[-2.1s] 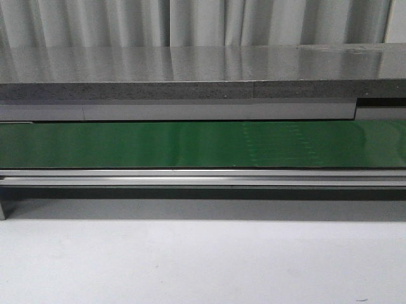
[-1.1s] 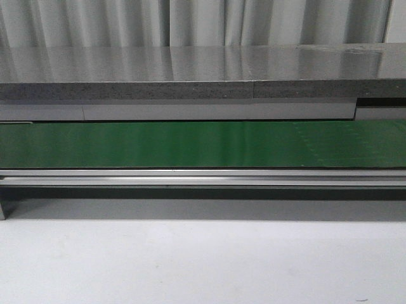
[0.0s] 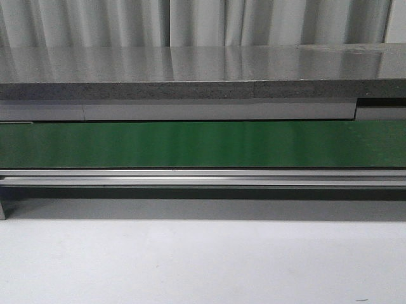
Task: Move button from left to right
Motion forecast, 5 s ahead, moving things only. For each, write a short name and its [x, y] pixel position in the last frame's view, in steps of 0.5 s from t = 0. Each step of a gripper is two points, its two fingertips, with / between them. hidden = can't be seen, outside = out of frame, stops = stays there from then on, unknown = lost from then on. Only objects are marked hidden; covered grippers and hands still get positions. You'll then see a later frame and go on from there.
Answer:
black push button with yellow cap: hidden [3, 111] [13, 122] [35, 129] [60, 129] [85, 129] [113, 129] [142, 129] [171, 129] [199, 128] [226, 128]

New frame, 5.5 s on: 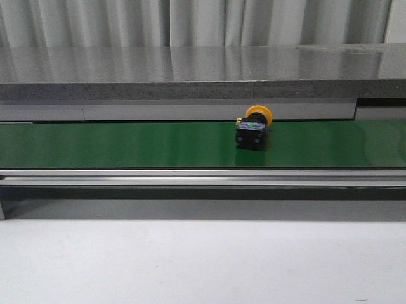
black push button with yellow cap: [254, 128] [282, 128] [311, 128] [341, 127] [366, 124] [368, 115] hidden hidden hidden hidden hidden
robot's right gripper: outside outside [385, 70]/outside [331, 104]/[382, 109] [333, 138]/[373, 138] [349, 106]/[377, 106] outside outside outside outside outside

